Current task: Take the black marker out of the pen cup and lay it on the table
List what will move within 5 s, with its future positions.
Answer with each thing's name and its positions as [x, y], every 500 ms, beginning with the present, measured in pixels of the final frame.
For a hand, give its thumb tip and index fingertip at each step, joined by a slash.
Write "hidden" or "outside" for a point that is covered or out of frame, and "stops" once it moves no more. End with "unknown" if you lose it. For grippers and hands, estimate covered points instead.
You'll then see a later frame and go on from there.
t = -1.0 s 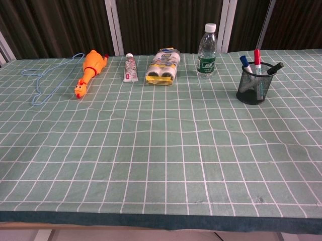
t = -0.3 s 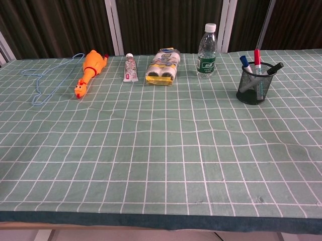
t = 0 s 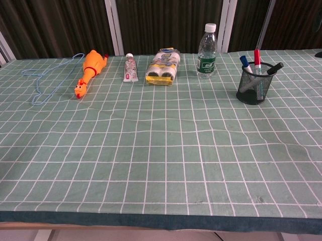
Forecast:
black-capped white marker: [262, 78] [262, 78] [262, 78] [262, 78] [261, 77] [261, 75] [265, 56] [273, 67] [311, 85] [306, 105] [285, 113]
gray five-fingered robot hand: [315, 55]/[314, 31] [295, 66]/[295, 51] [283, 71]/[283, 60] [275, 71]/[276, 62] [274, 67]/[275, 63] [276, 64]/[275, 60] [277, 42]/[276, 37] [290, 51]/[287, 45] [321, 69]/[316, 63] [298, 97]/[293, 90] [272, 105]/[258, 84]

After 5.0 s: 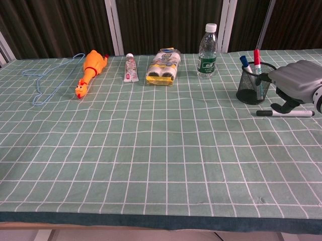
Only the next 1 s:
gray five-fingered robot hand: [272, 105]/[258, 84] [282, 101]/[265, 50] outside

